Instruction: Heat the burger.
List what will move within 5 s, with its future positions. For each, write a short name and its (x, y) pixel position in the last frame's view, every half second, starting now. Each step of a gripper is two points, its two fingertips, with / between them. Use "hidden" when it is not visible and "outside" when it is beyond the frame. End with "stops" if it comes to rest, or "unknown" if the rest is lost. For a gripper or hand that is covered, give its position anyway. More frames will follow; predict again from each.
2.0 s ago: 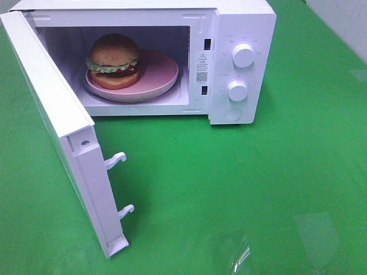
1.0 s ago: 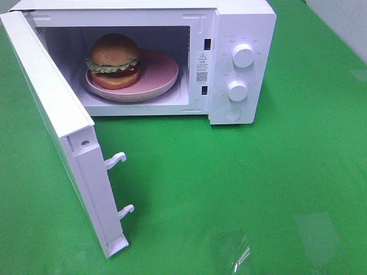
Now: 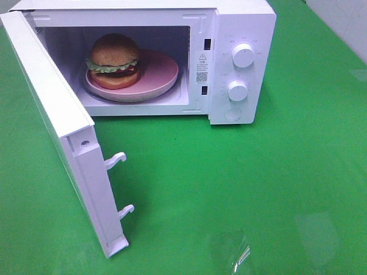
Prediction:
white microwave door: (61, 124) (61, 124) (61, 124) (61, 124) (61, 124) (61, 124) (70, 118) (108, 92) (119, 75) stops
left gripper: outside outside outside outside outside outside (36, 87)/(37, 116) (79, 82)/(82, 106) (116, 73)/(124, 95) (143, 63)/(154, 82) (174, 64)/(186, 84)

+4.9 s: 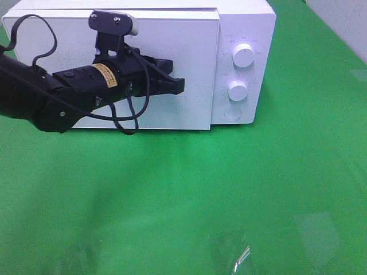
left gripper: (171, 65)/(183, 85) (183, 61)/(196, 79) (185, 80)/(195, 93) (140, 100)/(146, 119) (67, 112)/(71, 143) (24, 119)/(25, 158) outside outside outside outside outside

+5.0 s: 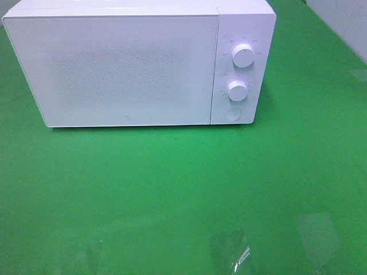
right gripper: outside outside outside outside outside outside (345, 67)/(363, 78) (302, 77)/(343, 82) (261, 87)/(304, 90) (232, 92)/(275, 93) (222, 86)/(263, 88)

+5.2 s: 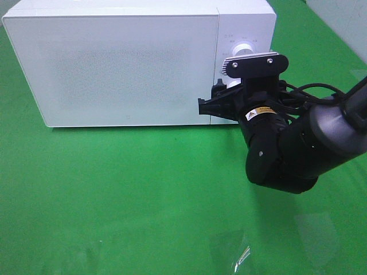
right gripper: (220, 84)/(260, 85) (220, 87)/(257, 88) (224, 88)/(253, 89) (227, 89)/(248, 90) (231, 87)/(244, 94) (237, 82)/(237, 99) (237, 82)/(237, 100) (236, 82)/(236, 100) (233, 79)/(235, 102) (223, 70)/(229, 105) (211, 100)/(222, 109)

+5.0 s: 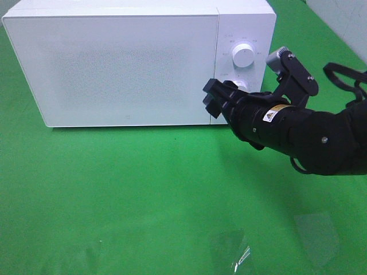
right gripper: (211, 100)/(222, 109) (239, 109)/(248, 114) (279, 133)/(286, 138) outside outside outside outside outside outside (348, 49)/(348, 58) (317, 50)/(318, 58)

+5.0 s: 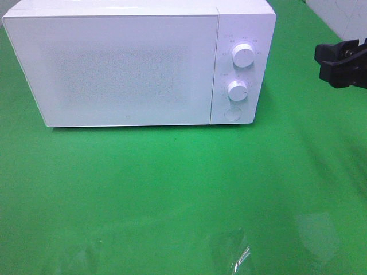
right gripper: (317, 50)/(318, 58) (275, 66)/(280, 70) (249, 86)/(255, 87) (241, 109)/(247, 110) (249, 116)/(253, 122) (251, 124)/(254, 130) (251, 133)/(253, 139) (247, 131)/(249, 136) (241, 121)/(243, 126) (236, 115)/(237, 120) (232, 114)/(233, 119)

